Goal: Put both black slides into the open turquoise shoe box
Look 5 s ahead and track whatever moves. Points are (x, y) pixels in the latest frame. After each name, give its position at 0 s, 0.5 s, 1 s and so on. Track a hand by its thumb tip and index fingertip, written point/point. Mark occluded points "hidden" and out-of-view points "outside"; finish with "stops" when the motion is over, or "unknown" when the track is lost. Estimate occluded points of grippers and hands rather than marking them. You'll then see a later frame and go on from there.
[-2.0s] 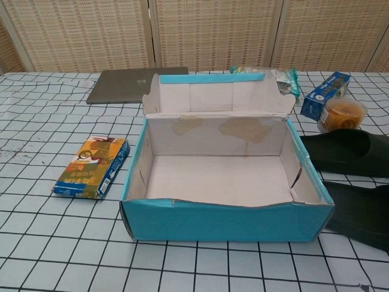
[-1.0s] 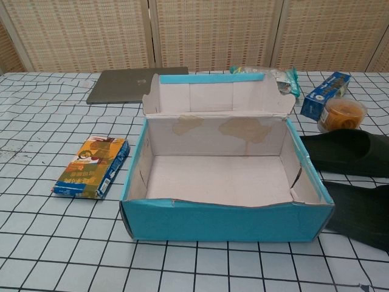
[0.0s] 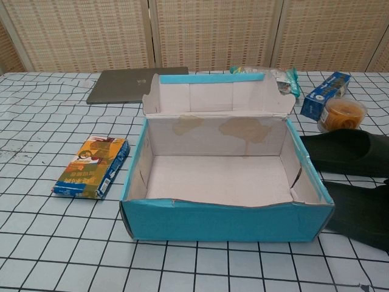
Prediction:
black slide sandal: (376, 217) (370, 204) (374, 182) (376, 150) (327, 134) (257, 158) (235, 178) (219, 179) (218, 193) (218, 190) (218, 190)
turquoise shoe box: (222, 164) (217, 162) (214, 162) (213, 162) (213, 162) (214, 161) (215, 159) (214, 162) (211, 168) stops
right robot hand: outside outside outside outside outside (272, 173)/(247, 121) (240, 190)/(223, 149) (226, 191)/(209, 150) (236, 208)/(211, 163) (247, 189)/(209, 115) (276, 164)/(238, 89)

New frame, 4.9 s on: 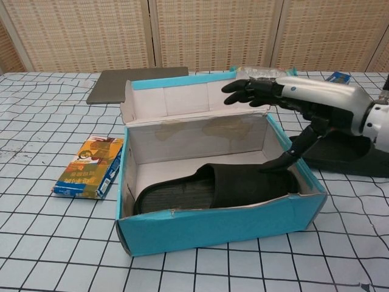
black slide sandal: (353, 153) (353, 153) (353, 153) (353, 153) (353, 153) (353, 154) (354, 155) (358, 135) (329, 98) (238, 102) (194, 133)
right robot hand: (258, 169)/(222, 90) (350, 146)/(304, 86) (374, 149)/(330, 99) (371, 162)/(326, 107) (370, 174)/(329, 113) (370, 181)/(335, 122) (372, 179)/(340, 133) (378, 158)/(355, 114) (353, 128)/(329, 70) (265, 132)/(235, 72) (221, 158)/(189, 108)

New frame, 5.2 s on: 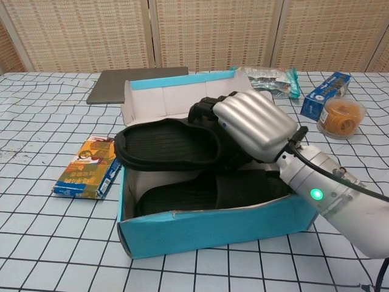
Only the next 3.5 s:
black slide sandal: (219, 193) (227, 190) (228, 193) (223, 199) (223, 199) (224, 199) (229, 197) (238, 196)
black slide sandal: (196, 145) (211, 149) (212, 153) (205, 149) (205, 149) (206, 151) (209, 159) (216, 159)
turquoise shoe box: (211, 167) (222, 161) (223, 164) (216, 169) (216, 169) (217, 168) (220, 167) (226, 166)
right robot hand: (223, 168)/(190, 122) (237, 173)/(204, 130) (237, 174)/(206, 124) (225, 157)/(197, 86) (193, 137)/(185, 113) (171, 147)/(166, 157) (171, 164)/(166, 173) (174, 163)/(170, 173)

